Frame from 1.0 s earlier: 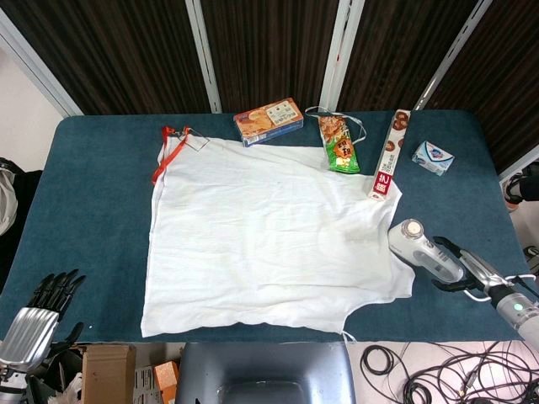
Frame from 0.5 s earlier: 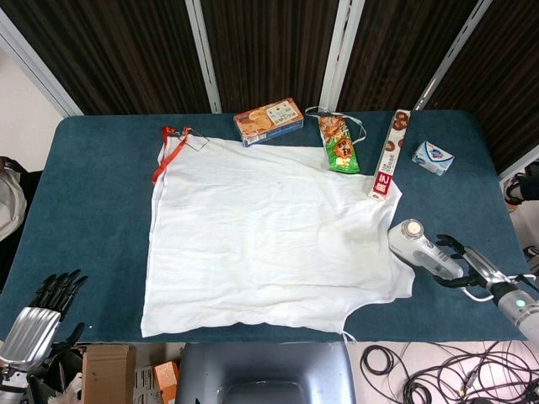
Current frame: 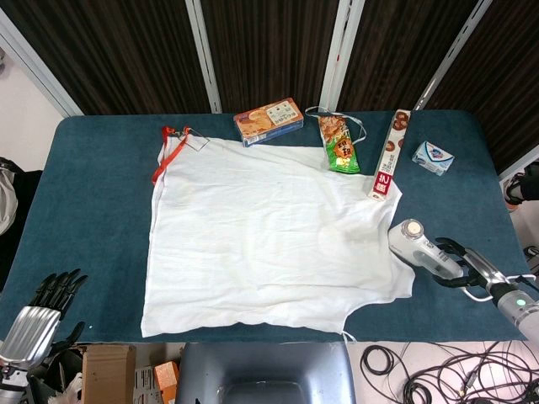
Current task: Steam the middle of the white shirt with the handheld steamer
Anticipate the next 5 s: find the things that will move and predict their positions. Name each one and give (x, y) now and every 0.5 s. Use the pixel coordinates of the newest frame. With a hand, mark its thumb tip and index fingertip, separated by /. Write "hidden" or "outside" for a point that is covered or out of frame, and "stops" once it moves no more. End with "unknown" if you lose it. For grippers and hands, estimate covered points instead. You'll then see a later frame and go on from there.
white handheld steamer: (423, 250) (421, 253) (421, 256) (419, 259) (415, 257) (417, 248) (390, 235) (344, 240) (317, 265) (309, 274) (331, 243)
right robot hand: (434, 277)/(436, 246) (431, 275)/(430, 247) (431, 276)/(432, 253) (428, 275)/(432, 257) (424, 268)/(431, 254) (428, 258)/(434, 244) (401, 244)/(407, 227) (356, 248)/(360, 229) (331, 271)/(332, 251) (324, 280)/(324, 260) (344, 251)/(346, 232)

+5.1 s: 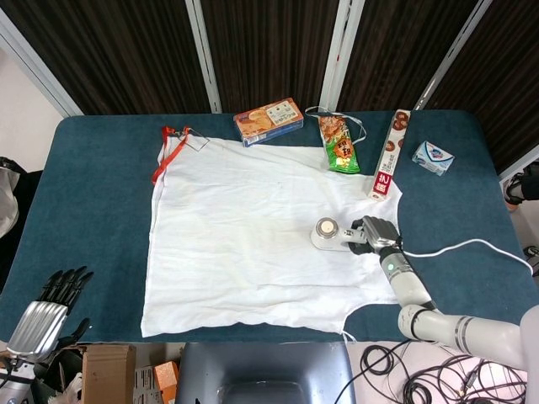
white handheld steamer: (337, 236) (349, 230) (346, 260) (362, 261) (386, 241) (402, 238) (421, 244) (426, 245) (430, 247) stops
right robot hand: (349, 244)/(352, 226) (360, 238)/(365, 220) (360, 266)/(362, 247) (375, 268)/(378, 248) (397, 248)/(402, 230) (412, 245)/(418, 228) (431, 251)/(437, 234) (436, 255)/(438, 235) (441, 258)/(444, 226) (448, 262)/(453, 216) (466, 280)/(471, 228)

